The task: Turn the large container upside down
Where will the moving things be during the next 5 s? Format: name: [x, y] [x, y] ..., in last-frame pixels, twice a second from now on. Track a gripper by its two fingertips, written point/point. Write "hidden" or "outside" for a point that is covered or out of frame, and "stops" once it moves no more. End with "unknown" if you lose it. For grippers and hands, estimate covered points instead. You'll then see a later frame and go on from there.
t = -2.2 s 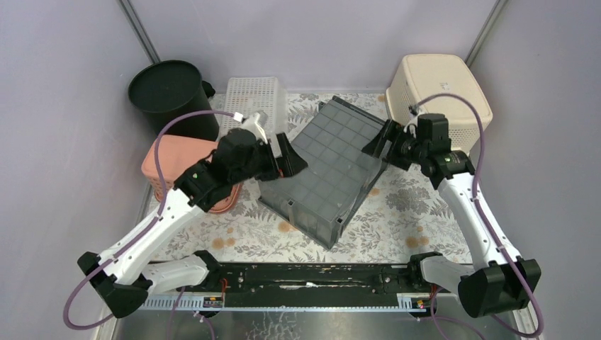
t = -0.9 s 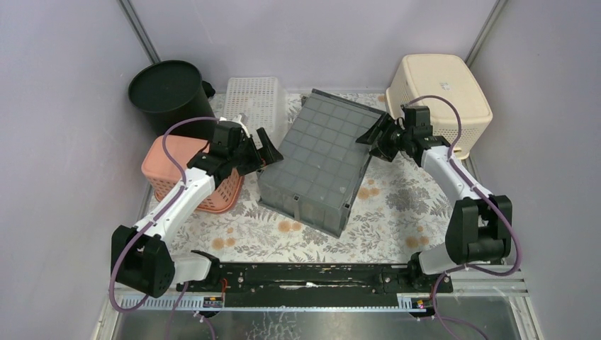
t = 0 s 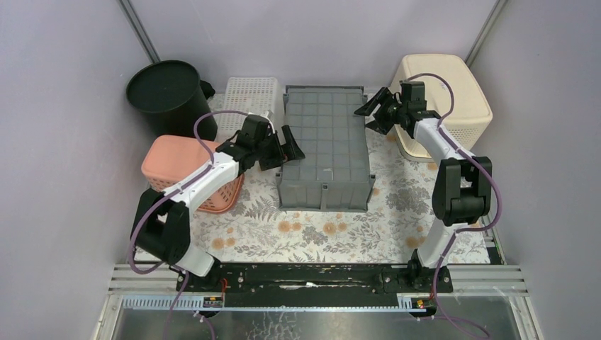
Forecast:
large gray crate: [326, 148] [333, 137] [339, 128] [341, 125] stops
salmon pink basket: [192, 174] [192, 174] [192, 174] [192, 174] [192, 174] [192, 174] [192, 174] [187, 177] [174, 186] stops
robot's left gripper: [282, 162]/[303, 154] [291, 149]/[312, 141] [301, 133]/[321, 125] [301, 131]/[322, 123] [299, 128]/[320, 121] [281, 118]/[304, 112] [253, 138]/[275, 128] [239, 161]/[260, 147] [224, 186]/[245, 170] [216, 206]/[236, 188] [203, 188]/[222, 164]
robot's right gripper: [355, 112]/[366, 125] [360, 101]/[370, 113] [368, 92]/[376, 104] [373, 102]/[381, 114] [372, 108]/[386, 124] [388, 113]/[406, 129] [382, 131]/[400, 145] [378, 131]/[393, 145] [375, 135]/[389, 149] [373, 137]/[386, 150] [309, 129]/[326, 130]

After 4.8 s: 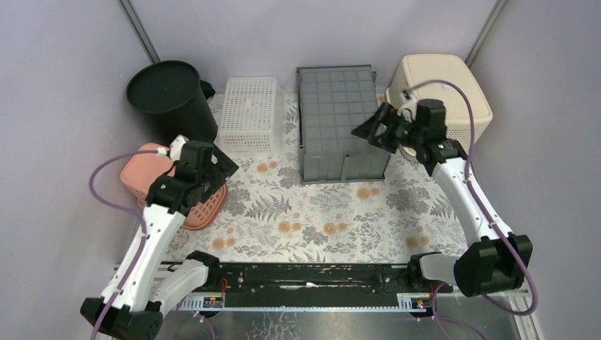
robot's left gripper: [213, 187]/[233, 166] [195, 204]/[213, 179] [186, 216]/[203, 189] [187, 214]/[205, 187] [195, 207]/[213, 181] [202, 197]/[221, 173] [205, 192]/[223, 170] [208, 189]/[226, 167] [231, 194]/[251, 176] [234, 183]/[256, 171] [216, 158]/[239, 150]
robot's right gripper: [353, 132]/[369, 141] [267, 151]/[282, 149] [233, 170]/[248, 166] [211, 177]/[225, 171] [207, 171]/[220, 164] [190, 161]/[205, 150] [195, 172]/[209, 161] [231, 187]/[239, 182] [278, 167]/[300, 161] [337, 182]/[361, 180] [359, 176]/[384, 179]

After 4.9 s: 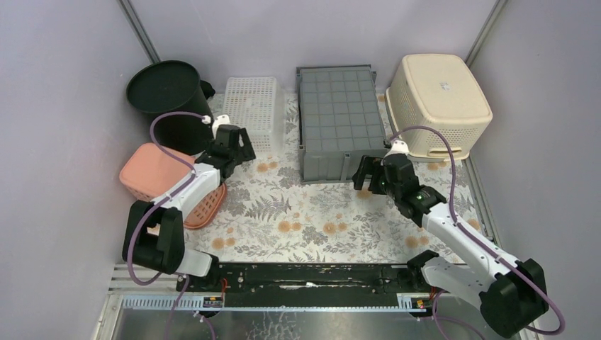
salmon pink basket: [172, 186] [168, 194] [166, 198] stops
robot's left gripper: [222, 158]/[246, 150] [211, 171]/[234, 163] [206, 173]/[230, 166] [203, 163]/[227, 156] [213, 164]/[236, 162] stops
robot's right gripper: [354, 177]/[379, 179] [374, 176]/[400, 180] [400, 174]/[425, 183] [403, 173]/[428, 182] [398, 171]/[424, 176] [397, 166]/[423, 171] stops

